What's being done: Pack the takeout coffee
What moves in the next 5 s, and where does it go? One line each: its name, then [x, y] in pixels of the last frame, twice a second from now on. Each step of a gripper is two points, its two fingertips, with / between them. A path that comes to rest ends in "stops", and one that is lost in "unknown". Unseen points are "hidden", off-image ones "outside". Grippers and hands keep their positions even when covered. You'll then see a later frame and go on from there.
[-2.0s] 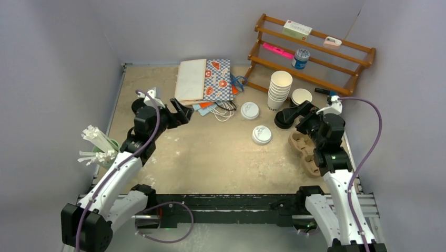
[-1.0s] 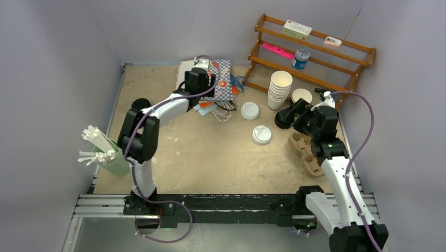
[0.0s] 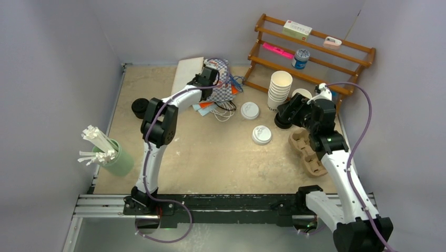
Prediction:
blue checkered paper bag: [206, 79] [208, 72] [214, 83] [219, 96] [222, 101] [224, 100] [226, 103] [231, 106] [242, 112] stops
robot's left gripper: [196, 90]/[197, 90] [192, 80]/[192, 81] [188, 106]/[189, 106] [192, 114]/[193, 114] [196, 113]/[197, 113] [199, 115]/[200, 115] [199, 117]/[199, 117] [197, 118]/[197, 118] [188, 118]/[201, 119] [209, 106]/[217, 109] [215, 108]/[224, 110]
robot's right gripper: [279, 106]/[293, 113] [253, 103]/[266, 106] [243, 102]/[255, 105] [244, 101]/[254, 102] [245, 95]/[252, 96] [246, 97]/[252, 99] [250, 96]/[254, 97] [247, 99]/[247, 99] [248, 96]/[248, 96] [248, 99]/[248, 99] [247, 99]/[247, 99]

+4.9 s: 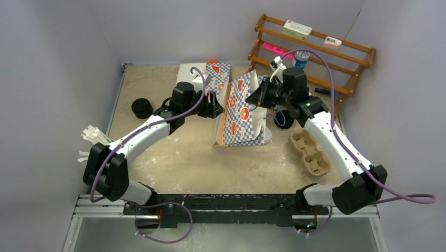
blue checkered paper bag: [240, 112] [238, 111] [232, 111] [231, 110] [230, 110] [210, 117] [208, 118] [207, 117] [207, 118] [204, 117] [204, 121]
robot's left gripper: [215, 107]/[224, 110] [219, 107]/[222, 108] [208, 108]/[209, 108] [208, 118]/[209, 118] [193, 118]/[201, 118] [170, 126]/[188, 121] [167, 118]/[184, 114] [176, 116]/[192, 112] [177, 114]/[192, 110] [182, 106]/[183, 106] [184, 108]/[185, 108]
robot's right gripper: [247, 99]/[247, 99] [246, 99]/[246, 99] [250, 99]/[250, 99] [251, 93]/[251, 93] [234, 81]/[234, 81] [205, 100]/[222, 95] [216, 89]/[237, 82] [217, 98]/[236, 90] [212, 101]/[227, 92] [212, 100]/[230, 90] [210, 85]/[230, 79]

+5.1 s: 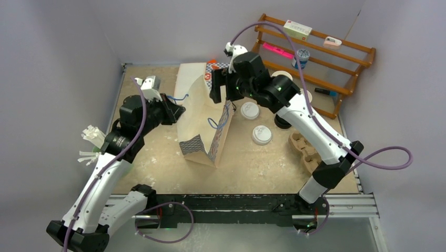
blue checkered paper bag: [203, 123] [205, 119] [208, 117] [210, 118] [210, 118] [210, 118] [210, 118] [208, 118] [208, 118] [207, 118] [208, 110]
robot's left gripper: [183, 108]/[184, 108] [180, 106]/[181, 106] [164, 103]/[180, 103] [180, 93]/[181, 94] [222, 112]/[224, 114] [210, 109]/[222, 113] [184, 94]/[197, 95] [186, 97]/[198, 99] [179, 96]/[193, 98] [178, 98]/[192, 100] [181, 98]/[182, 98]
robot's right gripper: [211, 94]/[231, 89] [226, 107]/[234, 106] [233, 105]/[233, 105] [231, 104]/[231, 104] [229, 103]/[229, 103] [229, 103]/[229, 103] [229, 103]/[229, 103] [230, 103]/[230, 103] [230, 103]/[230, 103] [230, 103]/[230, 103] [238, 93]/[238, 93]

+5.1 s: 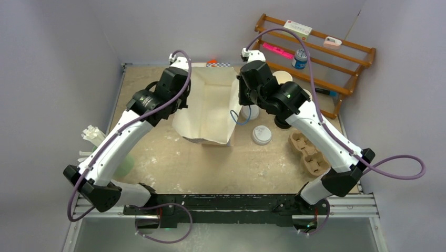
blue checkered paper bag: [208, 107] [206, 106] [199, 109] [192, 112] [183, 113] [178, 113] stops
brown pulp cup carrier: [309, 153] [309, 153] [309, 153] [309, 153] [309, 153] [309, 153] [309, 153] [309, 153] [308, 153] [306, 152] [296, 151]
brown pulp cup carrier: [309, 155] [309, 155] [309, 155] [309, 155] [309, 155] [309, 155] [309, 155] [309, 155] [308, 154] [306, 153] [296, 152]
robot's left gripper: [178, 96]/[179, 97] [168, 93]/[169, 93] [179, 90]/[181, 91] [180, 95]/[181, 96] [159, 96]/[169, 96] [176, 75]/[197, 78] [249, 117]/[259, 126] [267, 135]/[275, 144] [265, 146]/[272, 153] [266, 142]/[273, 149] [265, 134]/[272, 140]
robot's right gripper: [241, 93]/[242, 93] [241, 96]/[249, 94] [222, 101]/[240, 96] [216, 100]/[237, 96] [235, 97]/[257, 95] [265, 111]/[285, 116] [303, 127]/[315, 142] [307, 135]/[318, 151] [306, 147]/[312, 156] [303, 147]/[310, 155] [292, 148]/[300, 154]

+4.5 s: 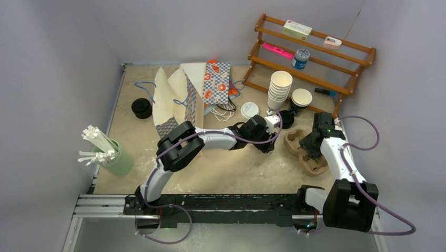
brown pulp cup carrier: [306, 152] [295, 151] [284, 150] [273, 149] stops
brown pulp cup carrier: [306, 153] [295, 152] [284, 151] [273, 150] [273, 150] [273, 150] [273, 150] [273, 150] [272, 151] [273, 153] [275, 154]
robot's left gripper: [266, 141]/[273, 148] [265, 134]/[272, 140] [256, 130]/[265, 137] [239, 134]/[246, 139] [234, 136]/[241, 140] [236, 134]/[242, 136] [238, 137]/[241, 139] [238, 138]/[242, 140] [239, 139]/[244, 142] [241, 138]/[248, 142] [245, 139]/[253, 142]
robot's right gripper: [303, 147]/[310, 155] [291, 148]/[299, 154] [277, 146]/[292, 153] [261, 145]/[278, 149] [256, 134]/[268, 134] [248, 142]/[256, 141] [248, 141]/[252, 140] [248, 142]/[251, 141] [252, 140]/[252, 140] [257, 138]/[257, 138] [259, 135]/[259, 135]

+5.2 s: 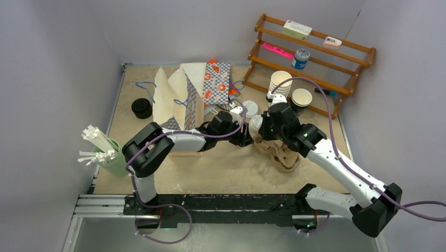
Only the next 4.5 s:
brown pulp cup carrier: [276, 149] [285, 140] [294, 142] [272, 144] [247, 151] [238, 156] stops
brown pulp cup carrier: [277, 154] [290, 154] [296, 156] stops
robot's left gripper: [246, 138]/[253, 141] [265, 139]/[269, 141] [261, 136]/[267, 139] [228, 110]/[237, 115] [187, 102]/[203, 108] [161, 101]/[186, 106] [143, 102]/[170, 104] stops
robot's right gripper: [260, 130]/[260, 130] [267, 114]/[267, 114] [277, 117]/[277, 117] [253, 123]/[253, 123] [220, 142]/[231, 138] [229, 147]/[248, 148] [232, 144]/[248, 153] [235, 146]/[248, 156] [234, 150]/[244, 157] [237, 140]/[247, 147]

